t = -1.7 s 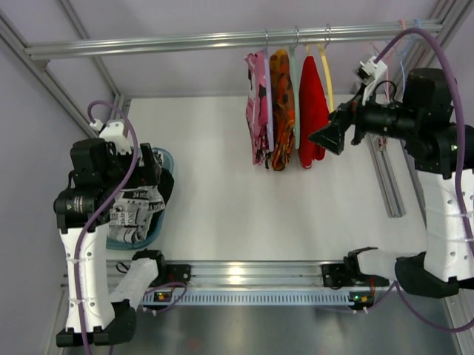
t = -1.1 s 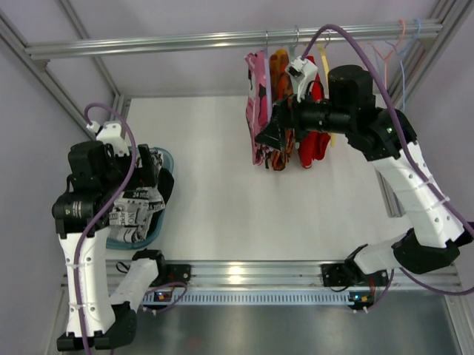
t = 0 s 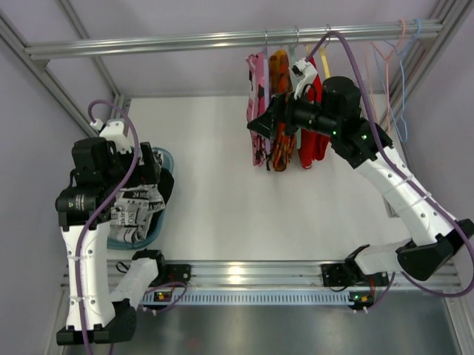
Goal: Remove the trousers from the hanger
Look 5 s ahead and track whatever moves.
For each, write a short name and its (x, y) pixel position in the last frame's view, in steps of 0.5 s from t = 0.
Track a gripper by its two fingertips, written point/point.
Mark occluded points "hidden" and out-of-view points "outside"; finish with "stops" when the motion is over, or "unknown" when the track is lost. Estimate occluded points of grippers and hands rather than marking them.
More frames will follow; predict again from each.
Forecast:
pink camouflage trousers: (258, 109) (257, 106) (258, 120) (264, 122) (266, 127) (262, 137) (246, 133) (245, 128) (242, 126) stops
lavender plastic hanger: (267, 95) (267, 94) (267, 96) (272, 89) (275, 92) (268, 107) (252, 101) (245, 94) (239, 90) stops
left gripper: (159, 180)/(148, 143) (159, 180)/(148, 143) (160, 179)/(149, 143) (160, 179)/(150, 143) (166, 177)/(153, 147) (191, 166)/(168, 151) (214, 149)/(194, 130) (232, 155)/(218, 138) (242, 156)/(233, 142) (238, 153)/(234, 147) (238, 154)/(235, 150)
right gripper: (247, 126)/(278, 137) (247, 118)/(259, 123) (251, 113)/(255, 116) (256, 100)/(258, 103) (257, 102)/(259, 105) (253, 123)/(255, 126) (235, 116)/(238, 119) (226, 107)/(228, 110) (218, 102)/(221, 105) stops

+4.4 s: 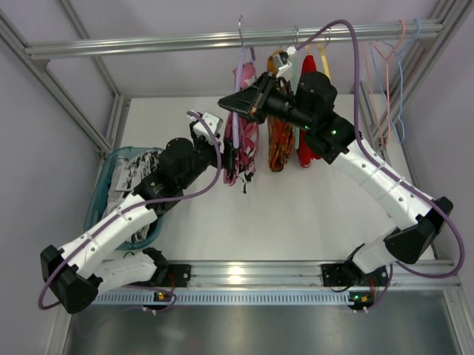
pink camouflage trousers: (241, 126) (241, 126) (240, 126) (239, 121) (239, 116) (214, 82) (122, 88) (79, 163) (77, 217) (118, 206) (136, 202)
lavender plastic hanger: (238, 89) (238, 89) (238, 90) (247, 101) (256, 112) (262, 125) (262, 138) (262, 148) (263, 158) (272, 154) (301, 145)
left gripper: (238, 153)/(233, 146) (239, 154)/(236, 150) (234, 155)/(232, 152) (226, 132)/(224, 127) (217, 107)/(215, 102) (185, 65)/(183, 59) (107, 86)/(105, 79) (74, 162)/(72, 157) (70, 206)/(66, 204) (120, 175)/(114, 173) (154, 165)/(144, 152)
right gripper: (218, 101)/(220, 104) (218, 101)/(220, 104) (218, 102)/(220, 105) (229, 117)/(232, 120) (241, 132)/(243, 135) (247, 152)/(249, 155) (252, 171)/(254, 173) (257, 183)/(259, 186) (262, 193)/(263, 196) (274, 195)/(276, 198) (302, 202)/(304, 206)

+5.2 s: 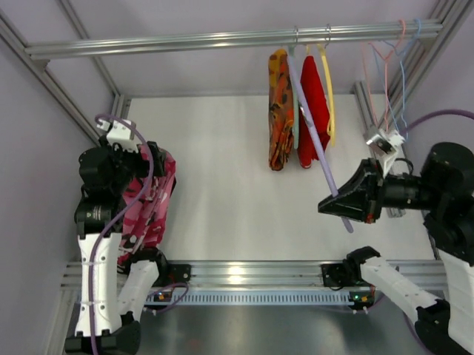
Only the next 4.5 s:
lavender plastic hanger: (317, 141) (374, 152) (343, 131) (378, 93) (378, 84) (375, 84) (369, 89) stops
left gripper: (165, 164)/(153, 143) (171, 150)/(152, 138) (170, 152)/(150, 143) (170, 152)/(150, 145) (170, 154)/(151, 146) (170, 155)/(151, 146) (170, 155)/(151, 147) (169, 156)/(149, 148) (169, 156)/(149, 149) (168, 168)/(153, 146)
right gripper: (318, 206)/(319, 211) (338, 221)/(339, 225) (323, 153)/(325, 156) (356, 105)/(358, 108) (361, 90)/(363, 93) (361, 88)/(362, 92) (361, 88)/(358, 102) (370, 87)/(369, 110) (382, 94)/(394, 114) (361, 124)/(395, 142)

